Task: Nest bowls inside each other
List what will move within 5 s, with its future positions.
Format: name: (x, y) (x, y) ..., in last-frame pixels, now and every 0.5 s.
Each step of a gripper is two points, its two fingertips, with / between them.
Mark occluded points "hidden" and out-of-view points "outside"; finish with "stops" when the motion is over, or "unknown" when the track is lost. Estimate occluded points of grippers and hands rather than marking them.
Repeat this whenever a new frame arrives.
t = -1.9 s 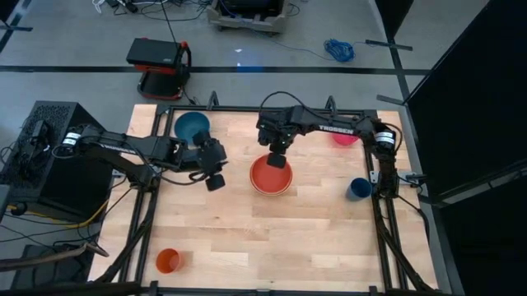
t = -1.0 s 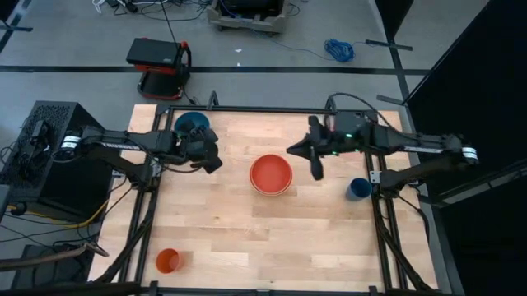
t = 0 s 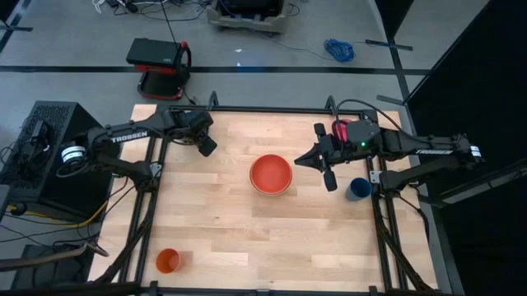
blue bowl: (192, 128) (192, 128) (204, 132) (235, 143) (261, 153) (267, 160) (273, 166) (273, 166) (271, 169) (268, 171) (267, 171)
robot's left gripper: (199, 132)/(208, 141) (196, 137)/(204, 145) (200, 143)/(200, 143) (233, 150)/(233, 150) (256, 176)/(256, 176) (262, 182)/(262, 182) (265, 185)/(265, 185) (266, 187)/(266, 187) (265, 188)/(265, 188) (262, 189)/(262, 189) (259, 188)/(259, 188)
robot's right gripper: (295, 163)/(295, 163) (296, 164)/(296, 164) (297, 165)/(297, 165) (307, 158)/(307, 158) (318, 151)/(318, 151) (318, 151)/(318, 151) (318, 151)/(318, 151) (318, 151)/(318, 151) (318, 151)/(318, 151) (317, 152)/(317, 152) (314, 153)/(314, 153)

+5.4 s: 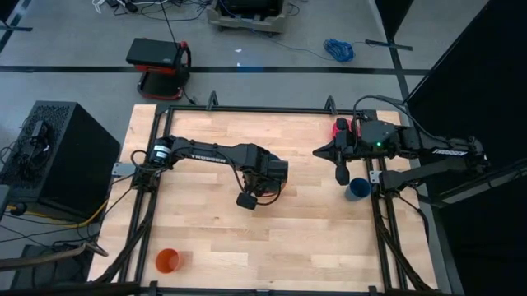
robot's left gripper: (258, 189)/(258, 189) (261, 191)/(261, 191) (261, 192)/(261, 192) (262, 192)/(262, 193) (264, 184)/(262, 190) (266, 170)/(264, 179) (261, 150)/(261, 157) (249, 150)/(250, 156) stops
robot's right gripper: (313, 153)/(313, 153) (314, 153)/(314, 153) (314, 153)/(314, 153) (314, 153)/(314, 153) (314, 154)/(314, 154) (315, 154)/(315, 154) (323, 143)/(323, 143) (338, 126)/(338, 126) (331, 135)/(335, 131) (332, 143)/(339, 138) (335, 146)/(342, 141)

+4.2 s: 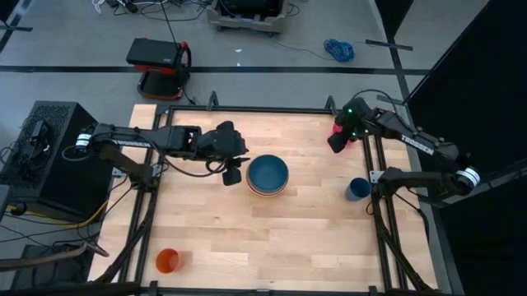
pink bowl: (346, 132) (346, 133) (346, 133) (347, 134) (346, 133) (312, 134) (285, 151) (270, 162) (271, 169) stops
robot's right gripper: (331, 138)/(336, 134) (333, 144)/(339, 139) (336, 147)/(342, 143) (340, 146)/(340, 146) (332, 141)/(332, 141) (309, 142)/(309, 142) (286, 165)/(286, 165) (274, 176)/(274, 176) (273, 181)/(273, 181) (274, 184)/(274, 184) (272, 183)/(272, 179)

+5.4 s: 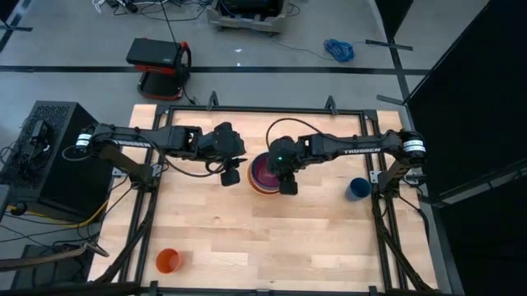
blue cup: (358, 189) (358, 189) (358, 189) (358, 189) (358, 189) hidden hidden hidden (328, 176) (313, 169) (309, 173)
robot's left gripper: (246, 153)/(247, 159) (245, 153)/(246, 159) (245, 153)/(246, 159) (245, 153)/(246, 159) (245, 153)/(246, 159) (245, 153)/(246, 159) (245, 153)/(246, 159) (239, 152)/(240, 158) (230, 150)/(230, 154) stops
robot's right gripper: (276, 177)/(275, 169) (299, 164)/(301, 158) (320, 178)/(322, 173) (341, 186)/(346, 178) (349, 193)/(355, 187) (350, 197)/(356, 191) (352, 200)/(357, 194) (346, 194)/(346, 194) (327, 180)/(327, 180) (315, 177)/(315, 177) (310, 183)/(310, 183)

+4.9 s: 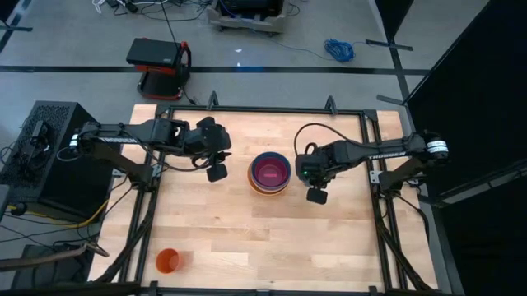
robot's left gripper: (230, 148)/(231, 153) (230, 148)/(231, 153) (230, 148)/(231, 153) (230, 148)/(231, 153) (230, 148)/(231, 153) (230, 148)/(231, 153) (230, 148)/(231, 153) (228, 159)/(229, 164) (203, 205)/(203, 210) (183, 236)/(184, 242) (168, 247)/(169, 254)
robot's right gripper: (313, 183)/(313, 183) (309, 185)/(309, 185) (308, 188)/(308, 188) (308, 188)/(308, 188) (308, 189)/(308, 189) (308, 190)/(308, 188) (310, 192)/(311, 185) (304, 174)/(306, 167) (306, 162)/(308, 155) stops

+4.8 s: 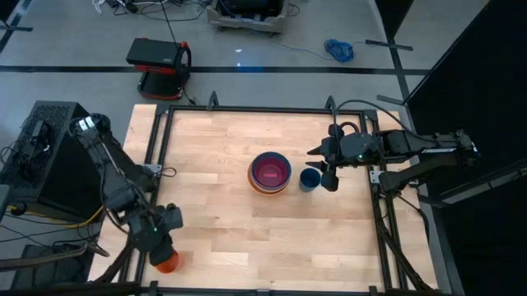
orange cup: (169, 261) (168, 259) (167, 257) (182, 234) (208, 195) (216, 176) (223, 171) (226, 172) (229, 175) stops
robot's left gripper: (174, 244)/(175, 251) (167, 246)/(170, 256) (166, 242)/(167, 248) (178, 228)/(178, 228) (203, 183)/(203, 183) (214, 165)/(214, 165) (220, 160)/(220, 160) (229, 160)/(229, 160) (228, 165)/(228, 165) stops

